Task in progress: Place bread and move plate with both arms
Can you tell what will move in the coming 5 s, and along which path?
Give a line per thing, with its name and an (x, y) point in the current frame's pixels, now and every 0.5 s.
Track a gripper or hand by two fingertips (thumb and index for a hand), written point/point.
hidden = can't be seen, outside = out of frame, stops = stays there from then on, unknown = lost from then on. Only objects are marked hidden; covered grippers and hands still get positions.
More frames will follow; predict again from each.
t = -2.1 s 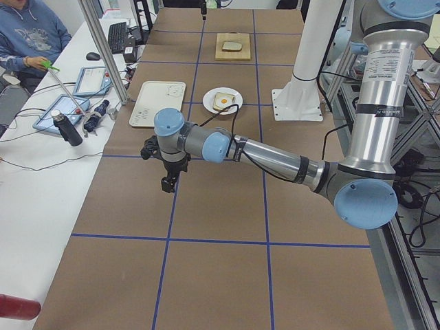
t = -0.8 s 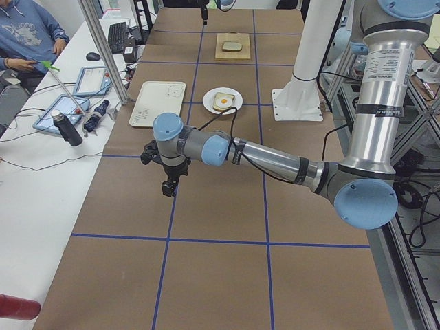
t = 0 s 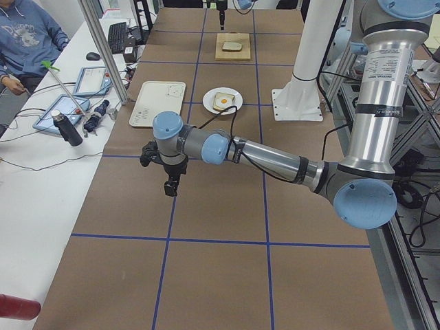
hand on the left: (21, 85)/(25, 91) (21, 79)/(24, 86) (21, 75)/(25, 81) (23, 72)/(26, 78) (24, 69)/(28, 74) (27, 69)/(30, 74) (31, 71)/(33, 76) (28, 72)/(30, 77) (21, 74)/(23, 79) (14, 75)/(18, 80) (11, 72)/(14, 77)
robot's right gripper: (222, 30)/(222, 25) (226, 41)/(226, 36) (229, 44)/(229, 39) (230, 45)/(230, 40) (230, 46)/(231, 42) (231, 46)/(231, 45) (229, 43)/(229, 43) (227, 43)/(227, 42) (226, 44)/(227, 41) (227, 46)/(228, 43) (229, 47)/(229, 44)

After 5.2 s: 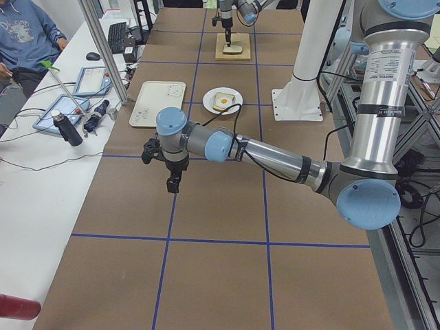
plain bread slice: (232, 49) (232, 49) (232, 49) (231, 50) (225, 52) (220, 55) (217, 61) (222, 80) (224, 91) (225, 95) (224, 97)
robot's right gripper: (229, 48)/(229, 45) (229, 48)/(230, 45) (229, 47)/(229, 47) (229, 47)/(229, 46) (226, 46)/(226, 46) (218, 47)/(218, 47) (211, 55)/(211, 55) (215, 74)/(216, 74) (221, 86)/(221, 86) (221, 89)/(221, 89) (219, 90)/(219, 90)

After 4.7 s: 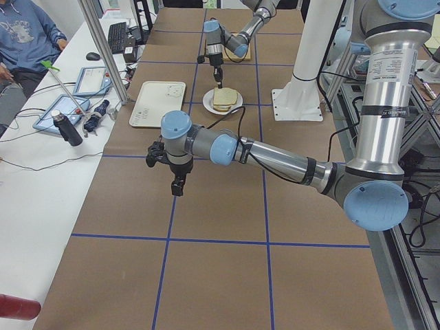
robot's left gripper: (180, 194)/(188, 174) (180, 193)/(187, 173) (180, 193)/(187, 173) (180, 178)/(184, 158) (195, 147)/(195, 129) (215, 120)/(213, 105) (219, 117)/(216, 102) (215, 117)/(213, 101) (220, 118)/(218, 104) (225, 118)/(223, 107) (227, 117)/(225, 108)
robot's right gripper: (220, 89)/(220, 89) (219, 90)/(219, 90) (219, 91)/(220, 91) (218, 86)/(221, 83) (209, 69)/(213, 66) (205, 54)/(207, 50) (208, 44)/(208, 41) (207, 40)/(207, 36) stops

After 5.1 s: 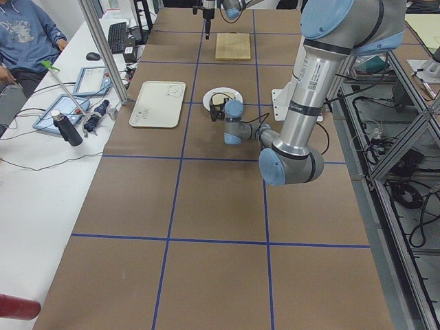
plain bread slice: (222, 99) (222, 99) (222, 97) (222, 95) (222, 92) (211, 90) (194, 89) (177, 87) (167, 91) (158, 96) (157, 97)
round white plate: (223, 101) (223, 101) (223, 100) (223, 98) (222, 96) (212, 93) (195, 92) (178, 90) (168, 94) (159, 99) (159, 101)
toast with fried egg: (223, 102) (223, 102) (223, 101) (223, 99) (223, 96) (213, 94) (196, 93) (179, 92) (169, 95) (161, 100) (160, 101)
robot's left gripper: (227, 117)/(226, 108) (227, 115)/(227, 109) (227, 113)/(227, 110) (227, 110)/(227, 109) (228, 105)/(228, 105) (224, 100)/(224, 99) (211, 93)/(210, 92) (191, 97)/(190, 96) (177, 104)/(176, 103) (173, 103)/(173, 103) (173, 104)/(172, 103)

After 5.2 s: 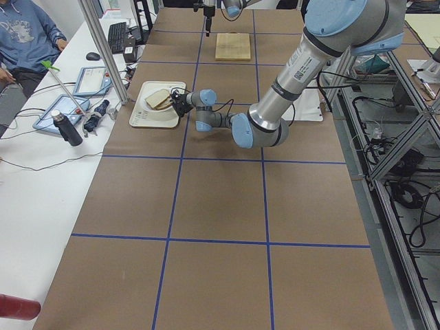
robot's left gripper: (174, 105)/(171, 101) (177, 105)/(171, 94) (186, 113)/(180, 99) (173, 137)/(171, 120) (156, 173)/(161, 156) (147, 200)/(159, 184) (170, 206)/(181, 187) (177, 207)/(186, 187) (178, 206)/(187, 186) (177, 207)/(186, 187) (174, 210)/(184, 190)
robot's right gripper: (208, 38)/(209, 34) (207, 37)/(208, 33) (205, 34)/(207, 31) (202, 31)/(203, 27) (200, 29)/(202, 23) (202, 30)/(203, 24) (205, 26)/(206, 19) (207, 20)/(208, 13) stops

